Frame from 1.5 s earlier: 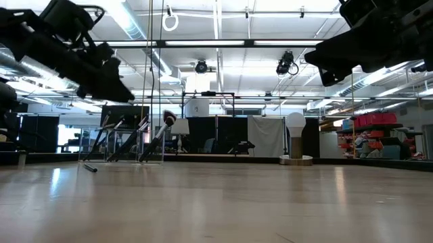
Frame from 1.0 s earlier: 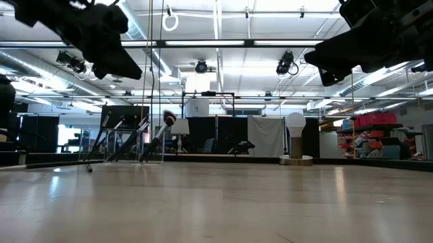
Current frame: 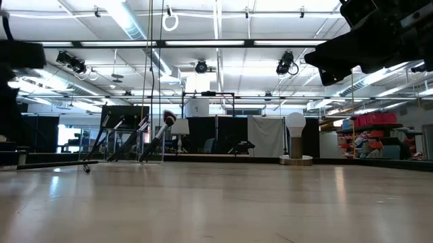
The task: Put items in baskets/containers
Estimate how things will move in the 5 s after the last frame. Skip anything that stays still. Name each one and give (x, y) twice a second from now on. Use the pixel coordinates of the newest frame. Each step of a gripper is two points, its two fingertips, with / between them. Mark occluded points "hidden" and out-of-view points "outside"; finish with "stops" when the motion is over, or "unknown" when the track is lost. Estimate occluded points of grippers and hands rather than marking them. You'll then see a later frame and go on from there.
long black makeup brush: (45, 165) (36, 165) (27, 165) (62, 131) (98, 97) (101, 95) (91, 111) (96, 123) (99, 137) stops
black brush with silver tip: (86, 168) (82, 168) (77, 168) (130, 169) (182, 170) (217, 172) (226, 172) (227, 172) (230, 172) (225, 172) (231, 172)
robot's left gripper: (22, 139)/(26, 142) (28, 172)/(29, 175) outside (28, 71)/(28, 71) (102, 74)/(103, 74) (101, 88)/(102, 88) (82, 101)/(84, 102) (91, 111)/(99, 112) (116, 86)/(136, 87) (192, 51)/(205, 46) (226, 122)/(245, 121)
robot's right gripper: (315, 52)/(305, 59) (315, 51)/(305, 59) (315, 50)/(305, 59) (315, 51)/(305, 59) (321, 57)/(310, 65) (324, 55)/(313, 63) (327, 53)/(316, 61) (327, 53)/(315, 61) (327, 53)/(315, 61) (337, 77)/(325, 84) (368, 61)/(352, 70)

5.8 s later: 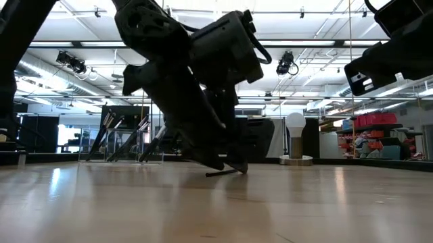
black brush with silver tip: (226, 172) (228, 172) (224, 173) (221, 168) (243, 129) (264, 95) (286, 63) (287, 82) (282, 97) (256, 100) (189, 93)
robot's left gripper: (223, 167)/(245, 170) (220, 192)/(229, 194) (217, 198)/(218, 198) (226, 177)/(227, 177) (254, 138)/(255, 137) (295, 58)/(297, 57) (297, 53)/(298, 52) (298, 52)/(300, 50) (296, 84)/(319, 81) (304, 88)/(306, 88) (209, 85)/(210, 85)
robot's right gripper: (369, 56)/(353, 66) (380, 54)/(362, 65) (421, 18)/(394, 34) (429, 25)/(400, 40) (397, 63)/(377, 73) (337, 65)/(320, 79) (312, 49)/(303, 63) (306, 41)/(305, 42) (303, 61)/(303, 61) (306, 65)/(302, 69) (334, 48)/(323, 58)

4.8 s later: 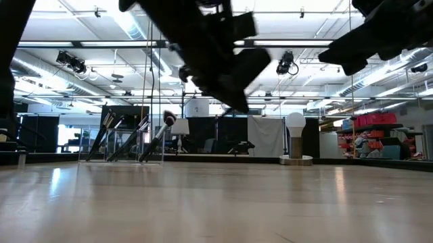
black brush with silver tip: (241, 101) (154, 92) (131, 116) (129, 134) (130, 140) stops
robot's left gripper: (245, 110)/(247, 111) (161, 77)/(163, 77) (142, 106)/(145, 106) (157, 85)/(166, 80) (143, 57)/(143, 56) (131, 62)/(131, 62) (121, 58)/(121, 57) (118, 64)/(117, 64) stops
robot's right gripper: (328, 50)/(319, 60) (333, 47)/(322, 57) (331, 46)/(320, 56) (342, 41)/(329, 52) (327, 52)/(326, 54) (337, 47)/(337, 47) (340, 72)/(340, 72) (340, 74)/(340, 74) (340, 74)/(340, 74) (342, 68)/(342, 68) (353, 62)/(353, 62)

